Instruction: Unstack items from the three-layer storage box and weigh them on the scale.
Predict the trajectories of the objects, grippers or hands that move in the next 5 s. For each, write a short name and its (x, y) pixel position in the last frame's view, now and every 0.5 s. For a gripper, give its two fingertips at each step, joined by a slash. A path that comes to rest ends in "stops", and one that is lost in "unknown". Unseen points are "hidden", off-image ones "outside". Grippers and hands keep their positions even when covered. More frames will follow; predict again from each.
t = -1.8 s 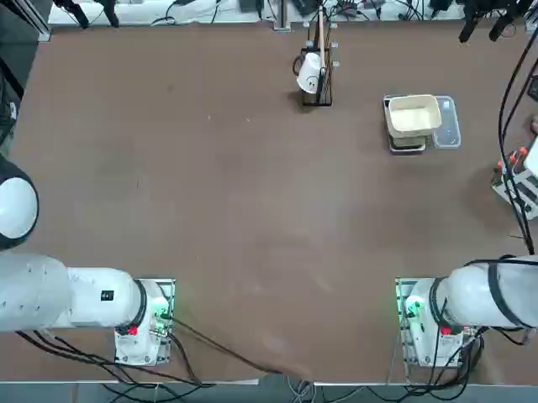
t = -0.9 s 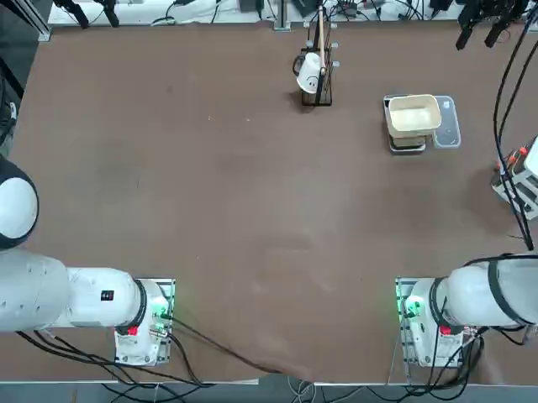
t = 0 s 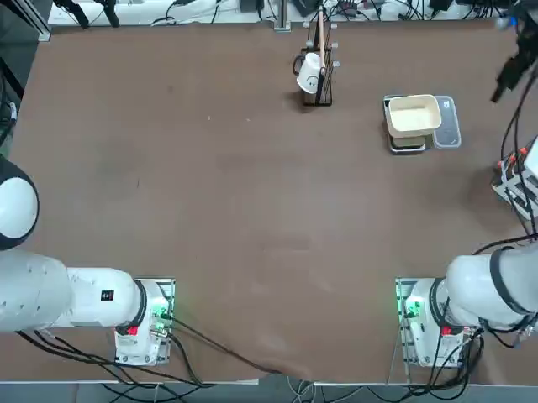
clear drawer with red knob: (535, 161) (535, 161) (535, 161) (535, 161) (535, 161) (535, 161) (535, 161) (535, 161) (531, 157) (519, 146) (510, 139)
right gripper: (493, 101)/(509, 89) (510, 142)/(520, 135) (514, 154)/(523, 147) (513, 156)/(524, 148) (513, 157)/(524, 149) (514, 156)/(524, 149) (516, 156)/(523, 150) (517, 155)/(523, 150) (511, 151)/(517, 147) (496, 141)/(502, 136) (487, 133)/(493, 129)

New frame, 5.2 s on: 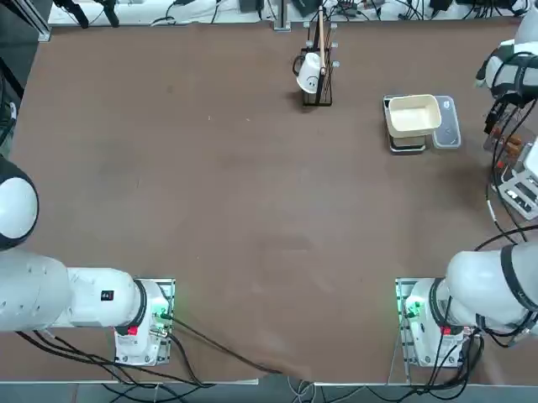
brown toy figure: (512, 143) (511, 140) (509, 138) (509, 138) (509, 138) (509, 138) (512, 124) (516, 111) (469, 102) (428, 103) (408, 118)
right gripper: (487, 133)/(493, 128) (505, 126)/(512, 122) (513, 138)/(521, 133) (510, 144)/(520, 137) (505, 145)/(516, 137) (500, 147)/(513, 137) (503, 131)/(513, 121) (506, 114)/(513, 106) (459, 97)/(467, 92) (421, 97)/(431, 95) (414, 101)/(432, 102)

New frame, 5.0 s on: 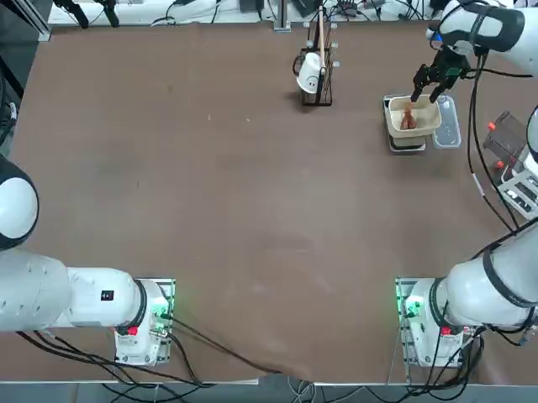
clear drawer with red knob: (509, 138) (509, 138) (510, 138) (511, 139) (517, 144) (527, 154) (534, 160) stops
right gripper: (414, 101)/(432, 102) (442, 108)/(455, 105) (470, 122)/(478, 116) (481, 137)/(488, 129) (490, 144)/(496, 137) (501, 153)/(507, 147) (511, 161)/(517, 154) (513, 163)/(519, 155) (500, 152)/(506, 146) (496, 151)/(503, 145) (503, 159)/(512, 152)

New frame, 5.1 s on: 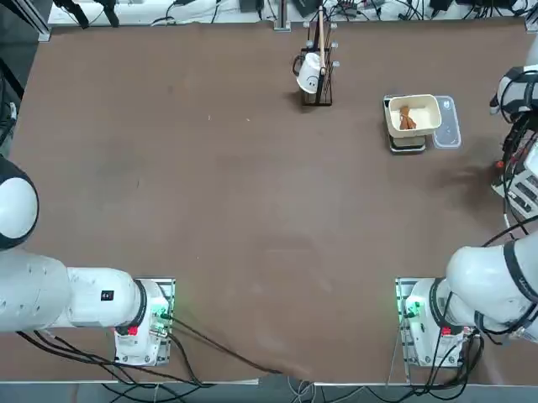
small rounded beige item: hidden hidden hidden hidden (510, 160) (500, 153) (494, 149) stops
clear drawer with red knob: (528, 170) (528, 170) (528, 170) (528, 170) (521, 165) (508, 155) (502, 151) stops
right gripper: (504, 161)/(514, 154) (504, 165)/(514, 156) (506, 165)/(513, 158) (507, 164)/(512, 159) (500, 159)/(505, 154) (485, 149)/(491, 145) (483, 141)/(491, 134) (486, 135)/(498, 126) (490, 128)/(504, 117) (491, 151)/(504, 140) (488, 148)/(502, 137)

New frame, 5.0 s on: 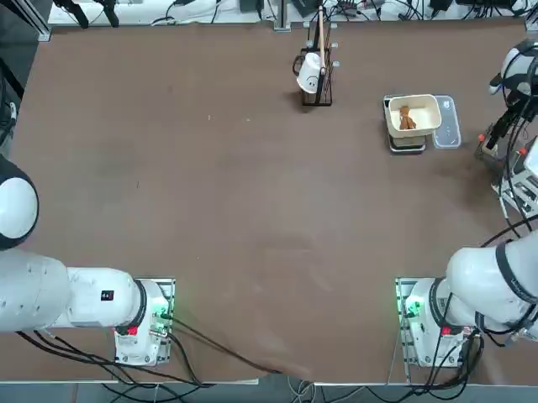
small rounded beige item: (490, 147) (490, 147) (491, 149) (492, 149) (501, 135) (484, 115) (446, 106) (427, 111) (418, 117) stops
right gripper: (488, 148)/(502, 137) (485, 152)/(499, 141) (482, 155)/(494, 146) (484, 154)/(493, 145) (492, 141)/(501, 132) (474, 120)/(485, 111) (437, 108)/(451, 102) (423, 108)/(439, 105) (422, 107)/(440, 104) (463, 116)/(472, 110) (474, 134)/(480, 126)

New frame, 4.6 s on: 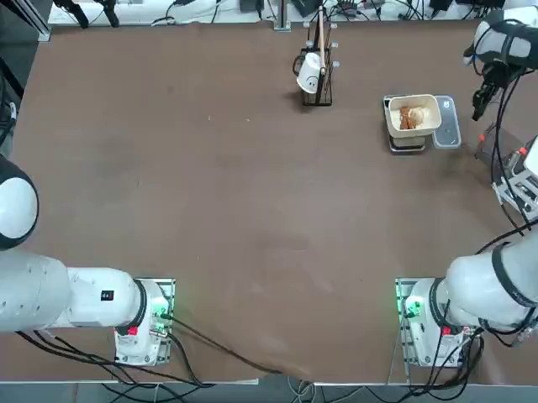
clear drawer with red knob: (499, 149) (500, 149) (506, 154) (519, 163) (525, 168) stops
right gripper: (475, 119)/(482, 113) (473, 139)/(479, 131) (480, 151)/(485, 143) (494, 158)/(499, 151) (501, 163)/(506, 155) (503, 166)/(508, 158) (503, 164)/(508, 156) (494, 152)/(500, 144) (488, 158)/(496, 148) (491, 166)/(500, 155) (493, 171)/(503, 160)

